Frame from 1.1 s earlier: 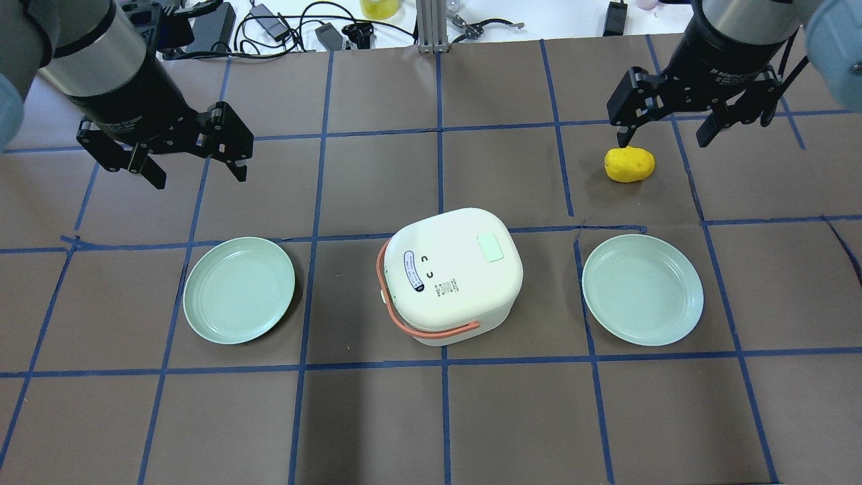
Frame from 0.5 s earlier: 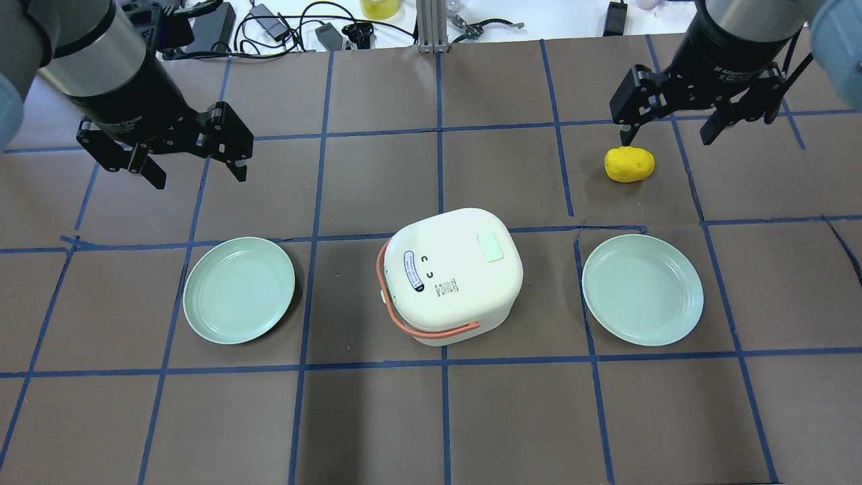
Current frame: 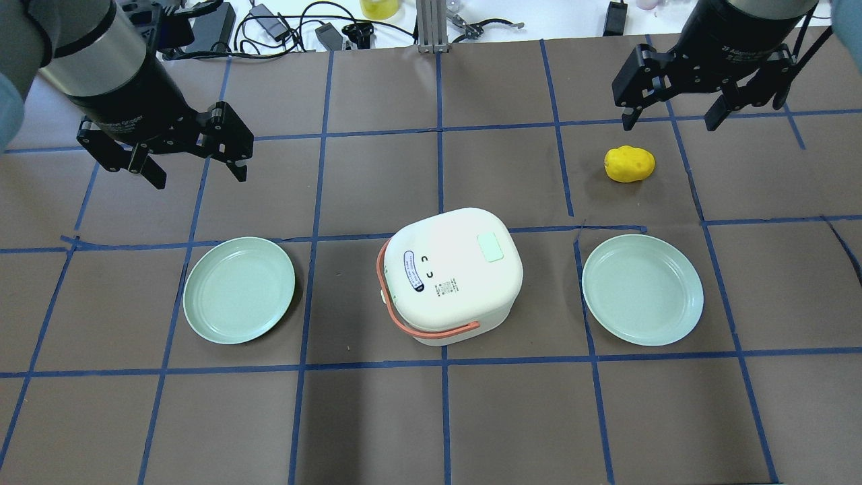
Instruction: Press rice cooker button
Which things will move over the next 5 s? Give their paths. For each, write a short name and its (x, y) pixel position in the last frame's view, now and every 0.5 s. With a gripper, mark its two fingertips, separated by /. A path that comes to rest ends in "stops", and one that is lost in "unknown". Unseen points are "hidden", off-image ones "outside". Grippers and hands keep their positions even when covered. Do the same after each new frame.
robot's right gripper: (629, 123)/(706, 123) (630, 131)/(707, 132) (630, 135)/(707, 136) (592, 150)/(658, 149) (547, 193)/(550, 193) (514, 227)/(514, 227) (502, 245)/(502, 245) (495, 246)/(495, 246) stops

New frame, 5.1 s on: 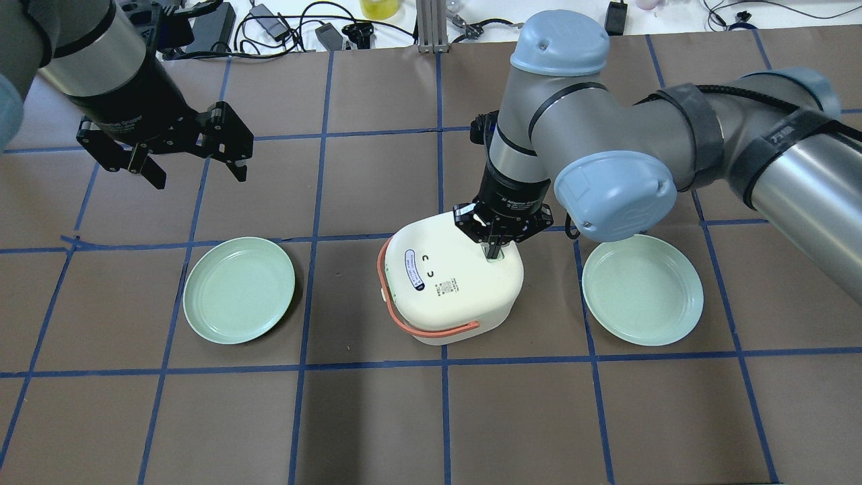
robot's right gripper: (492, 252)/(492, 252) (487, 234)/(487, 234) (472, 183)/(472, 183) (527, 140)/(527, 140) (616, 120)/(617, 120) (681, 107)/(733, 105) (677, 116)/(754, 115) (638, 125)/(716, 123) (629, 129)/(706, 126) stops

